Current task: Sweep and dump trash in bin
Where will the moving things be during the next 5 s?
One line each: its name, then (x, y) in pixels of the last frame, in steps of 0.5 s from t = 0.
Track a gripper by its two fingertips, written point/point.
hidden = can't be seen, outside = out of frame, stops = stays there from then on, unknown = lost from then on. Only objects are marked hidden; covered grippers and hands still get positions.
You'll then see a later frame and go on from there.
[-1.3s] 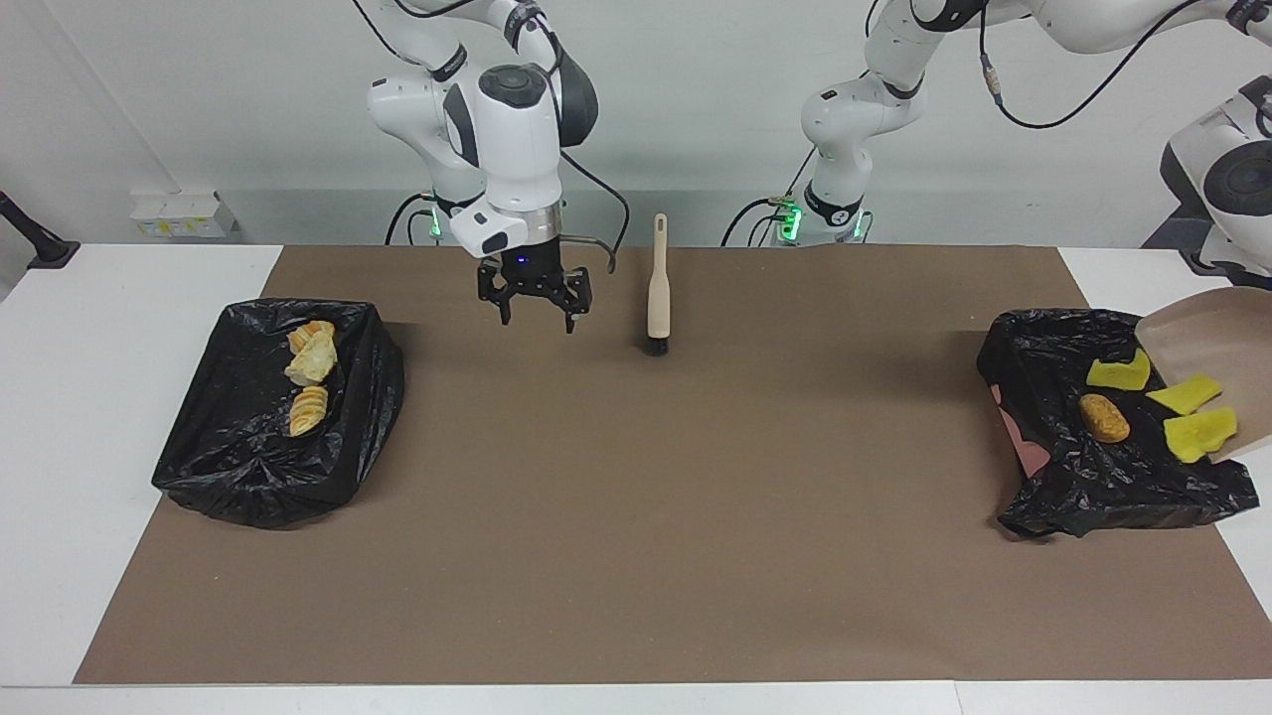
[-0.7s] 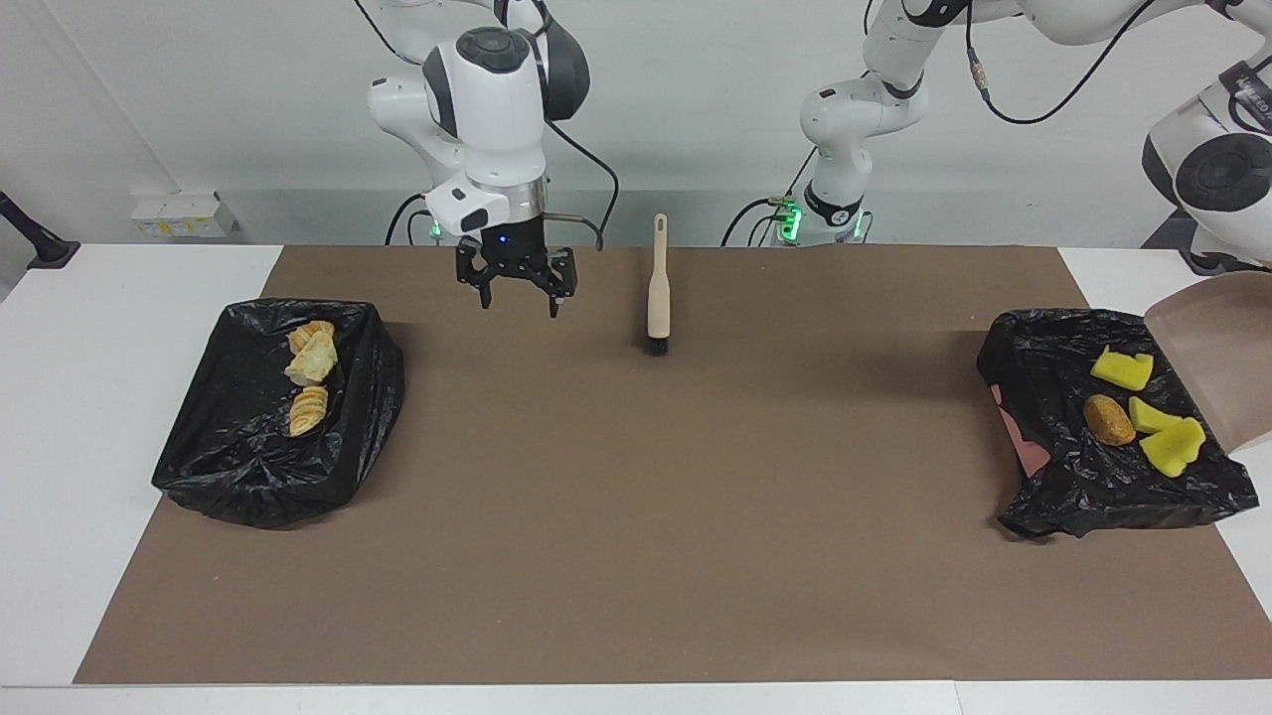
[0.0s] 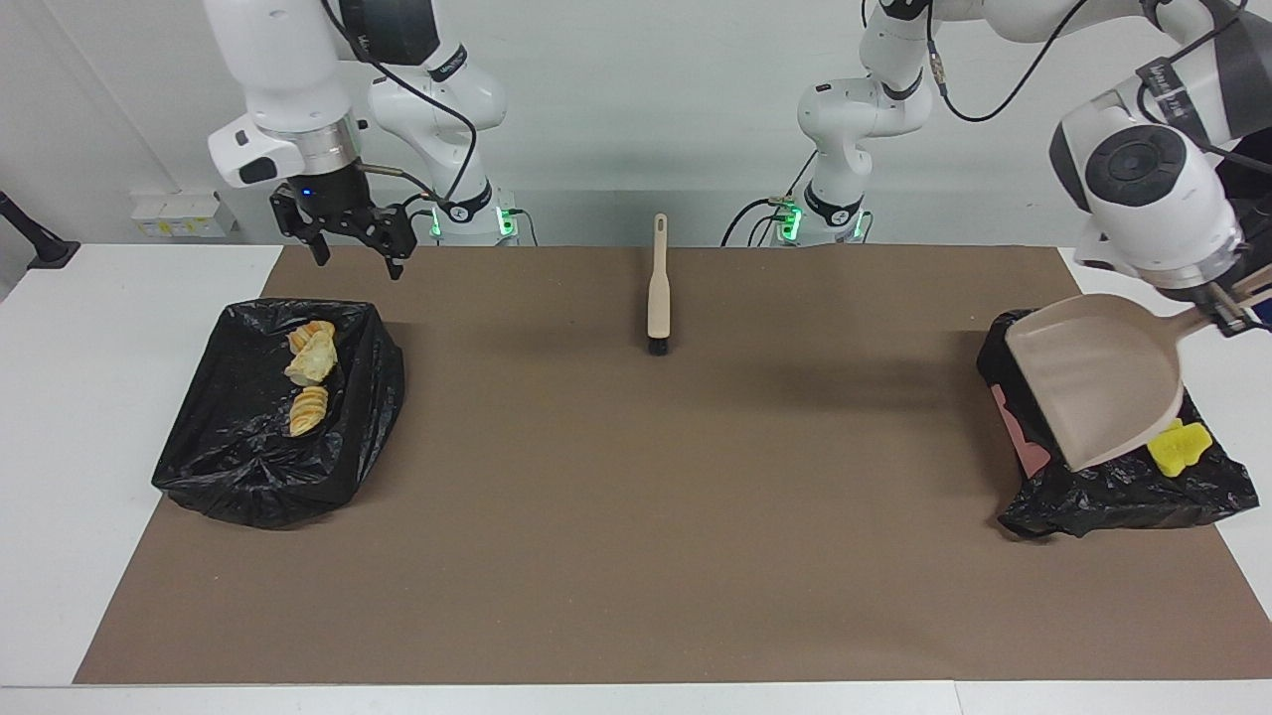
beige dustpan: (1105, 373) (971, 382) (832, 400) (761, 425) (712, 442) (649, 447) stops
robot's left gripper: (1218, 300)/(1233, 319) (1055, 309)/(1071, 325) (894, 320)/(910, 330) (770, 355)/(788, 362) (692, 369)/(709, 372) (637, 380)/(673, 384) (709, 407)/(766, 408) (857, 437)/(918, 443) (959, 405)/(1024, 405) (985, 317)/(1051, 316) (989, 264)/(1056, 264)
robot's right gripper: (328, 262)/(396, 275) (285, 249)/(353, 258) (280, 238)/(349, 246) (282, 238)/(352, 246) (282, 238)/(352, 246) (294, 239)/(362, 244) stops

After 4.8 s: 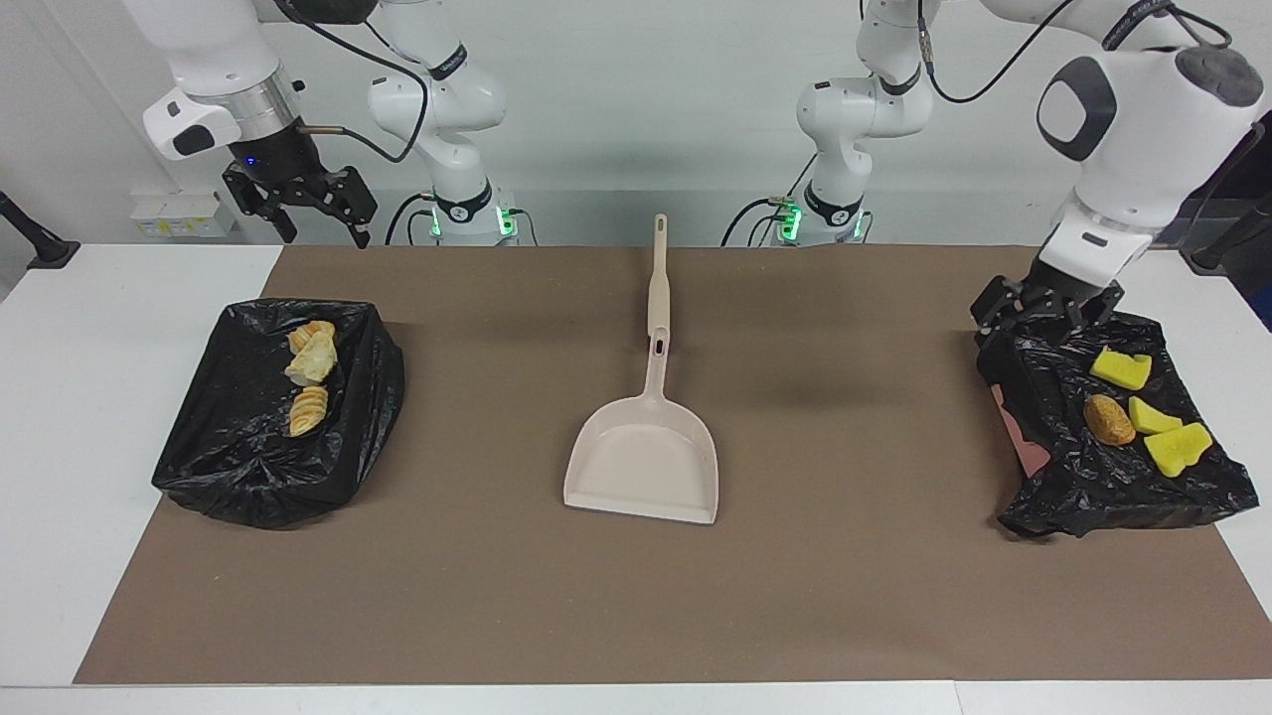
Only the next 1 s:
robot's left gripper: (987, 285)/(1053, 284) (988, 254)/(1055, 253) (984, 254)/(1051, 254)

